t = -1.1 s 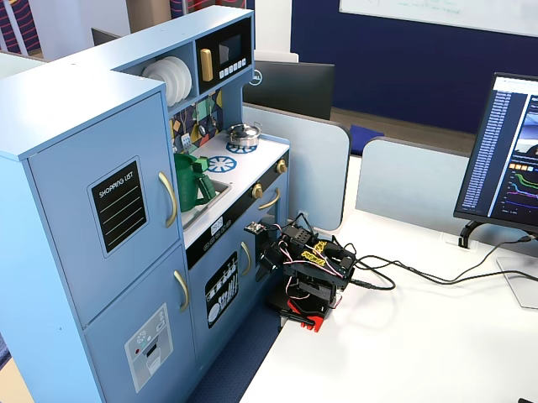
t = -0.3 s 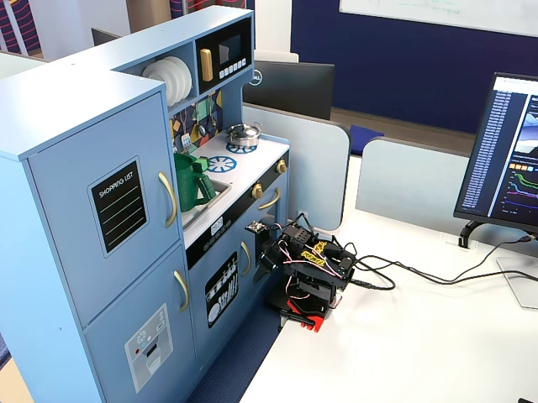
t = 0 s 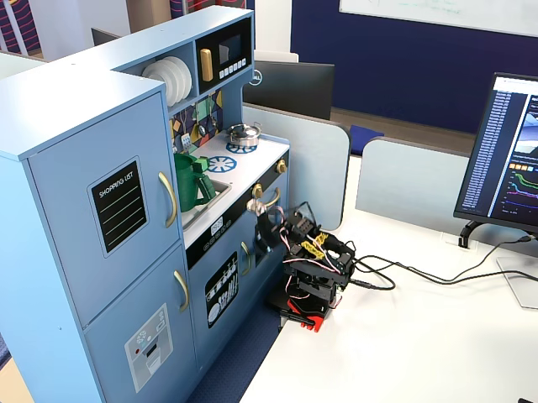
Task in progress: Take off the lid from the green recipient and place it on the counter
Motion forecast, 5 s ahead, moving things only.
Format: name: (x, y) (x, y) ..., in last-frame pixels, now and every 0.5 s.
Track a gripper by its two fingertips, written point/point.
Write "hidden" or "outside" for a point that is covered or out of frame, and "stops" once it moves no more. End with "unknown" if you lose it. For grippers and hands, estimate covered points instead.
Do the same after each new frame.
green lid: (187, 163) (187, 163) (187, 163) (187, 163) (187, 163) (187, 163) (187, 163) (187, 159) (197, 151) (221, 145) (227, 161)
black robot gripper: (256, 264)/(257, 260) (219, 205)/(235, 194) (206, 186)/(223, 171) (195, 177)/(212, 162) (191, 175)/(207, 160) (189, 174)/(205, 160) (189, 172)/(202, 161) (191, 166)/(200, 159) (203, 159)/(211, 153) (228, 154)/(235, 150) (234, 168)/(242, 164)

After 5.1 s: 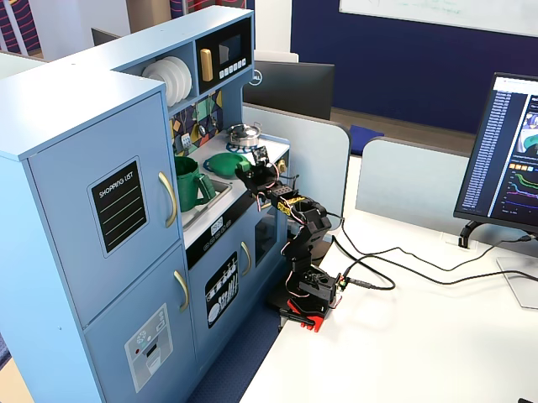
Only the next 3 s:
black robot gripper: (235, 172)/(242, 168) (230, 174)/(245, 167) (228, 172)/(248, 165) (244, 217)/(256, 211) (260, 265)/(263, 262) (261, 279)/(264, 276) (258, 281)/(261, 278)

